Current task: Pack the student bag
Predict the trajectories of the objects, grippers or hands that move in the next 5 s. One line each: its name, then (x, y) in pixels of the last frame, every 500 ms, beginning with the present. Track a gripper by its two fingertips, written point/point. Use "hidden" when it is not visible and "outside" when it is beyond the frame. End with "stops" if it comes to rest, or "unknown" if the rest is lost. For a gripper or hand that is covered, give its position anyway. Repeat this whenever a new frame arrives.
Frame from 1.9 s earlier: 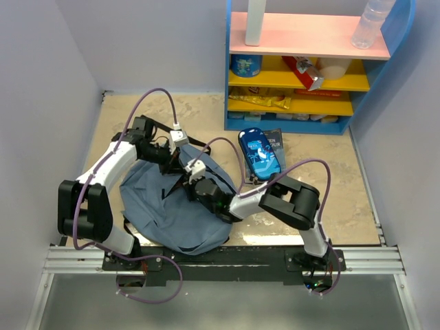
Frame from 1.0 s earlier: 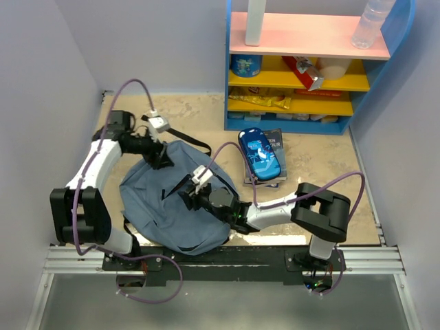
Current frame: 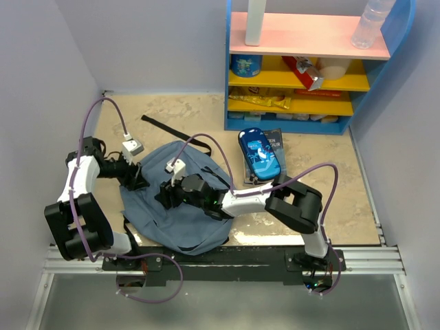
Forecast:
blue-grey backpack: (177, 199) (177, 199) (177, 199) (177, 199) (177, 199) (178, 198) (179, 197) (181, 189) (183, 174) stops
robot's left gripper: (142, 174)/(149, 184) (142, 178)/(149, 186) (143, 183)/(149, 190) (141, 182)/(144, 186) (140, 182)/(144, 187) (145, 187)/(151, 196) (152, 191)/(152, 191) (150, 185)/(150, 185) (145, 169)/(153, 183) (162, 169)/(171, 185) (131, 178)/(140, 190)
robot's right gripper: (155, 197)/(163, 189) (155, 196)/(159, 193) (156, 191)/(157, 191) (157, 196)/(164, 190) (159, 190)/(159, 190) (162, 190)/(162, 190) (163, 189)/(163, 189) (173, 177)/(173, 177) (173, 164)/(173, 164) stops

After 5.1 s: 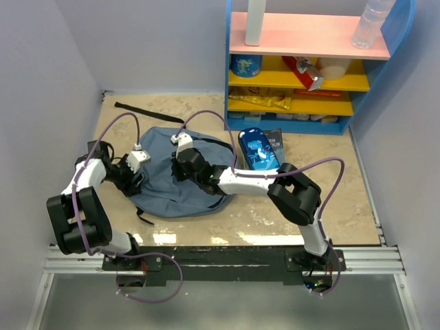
blue-grey backpack: (181, 173) (177, 171) (176, 181) (179, 183) (180, 183) (180, 183) (179, 184) (180, 183) (181, 183) (173, 178) (162, 175)
robot's left gripper: (131, 179)/(140, 192) (128, 163)/(139, 172) (131, 150)/(141, 165) (149, 178)/(155, 194) (152, 177)/(161, 192) (154, 184)/(155, 185) (153, 181)/(153, 182) (154, 179)/(154, 179) (153, 179)/(153, 179) (148, 175)/(148, 176) (130, 172)/(133, 175)
robot's right gripper: (173, 167)/(173, 167) (172, 177)/(172, 177) (160, 178)/(160, 178) (169, 169)/(169, 169) (169, 171)/(169, 171) (169, 171)/(169, 171) (169, 165)/(169, 165) (178, 164)/(178, 164) (185, 162)/(185, 162) (198, 157)/(198, 157) (217, 152)/(217, 152)

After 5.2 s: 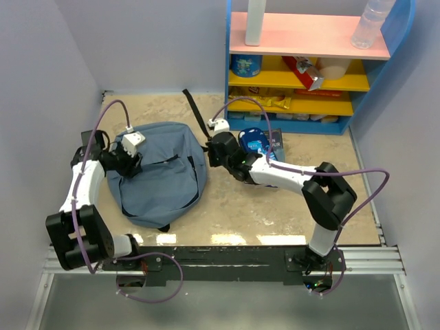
blue-grey backpack: (157, 174) (156, 174) (156, 177) (157, 180) (157, 182) (157, 183) (157, 185) stops
robot's left gripper: (135, 162)/(142, 170) (154, 158)/(159, 165) (157, 176)/(158, 177) (156, 179)/(156, 180) (155, 179)/(156, 180) (155, 180)/(156, 181) (155, 180)/(156, 181) (161, 180)/(162, 181) (166, 182)/(167, 183) (170, 184)/(170, 184) (162, 176)/(168, 187)
robot's right gripper: (209, 154)/(209, 154) (184, 174)/(189, 171) (187, 184)/(191, 182) (168, 166)/(174, 164) (169, 171)/(175, 169) (169, 168)/(173, 167) (168, 170)/(175, 168) (171, 173)/(172, 173) (171, 170)/(171, 170) (173, 170)/(177, 169) (175, 170)/(178, 170)

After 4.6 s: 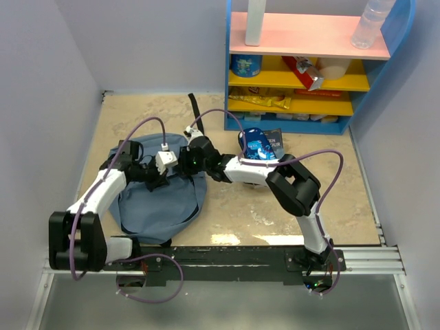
blue-grey backpack: (157, 188) (157, 188) (157, 189) (159, 192) (160, 194) (160, 194) (161, 194) (163, 194) (164, 193) (167, 191) (169, 189)
robot's right gripper: (174, 169)/(177, 169) (176, 172)/(179, 171) (178, 171)/(179, 171) (179, 165)/(182, 164) (182, 176)/(187, 173) (176, 182)/(180, 176) (175, 184)/(177, 180) (175, 181)/(175, 181) (182, 180)/(182, 180) (189, 180)/(189, 180) (188, 174)/(188, 174)

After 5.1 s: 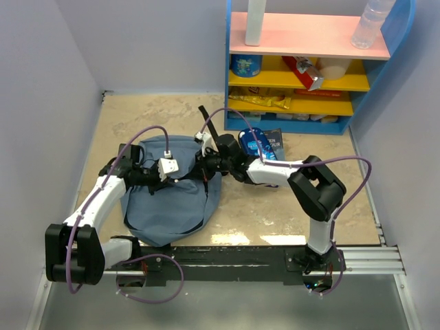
robot's right gripper: (190, 175)/(190, 175) (200, 167)/(202, 165) (187, 182)/(191, 178) (177, 182)/(180, 178) (176, 181)/(179, 177) (179, 182)/(180, 180) (181, 180)/(181, 180) (192, 174)/(193, 174) (184, 188)/(188, 182) (178, 186)/(181, 181) (178, 184)/(180, 181)

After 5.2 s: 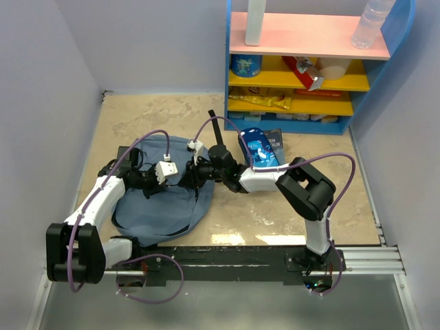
blue-grey backpack: (164, 190) (164, 190) (164, 190) (163, 189) (160, 179) (149, 174) (152, 186) (155, 199) stops
robot's left gripper: (166, 189)/(166, 189) (166, 189)/(166, 189) (167, 189)/(167, 189) (168, 189)/(168, 189) (165, 168)/(165, 168) (148, 157)/(148, 157) (155, 169)/(155, 169) (159, 189)/(159, 189) stops
robot's right gripper: (178, 184)/(180, 181) (180, 182)/(180, 182) (191, 184)/(191, 184) (199, 185)/(199, 185) (191, 181)/(200, 173) (188, 195)/(194, 190) (200, 177)/(210, 170) (187, 160)/(196, 153) (186, 175)/(194, 166) (183, 176)/(189, 169) (186, 172)/(186, 172)

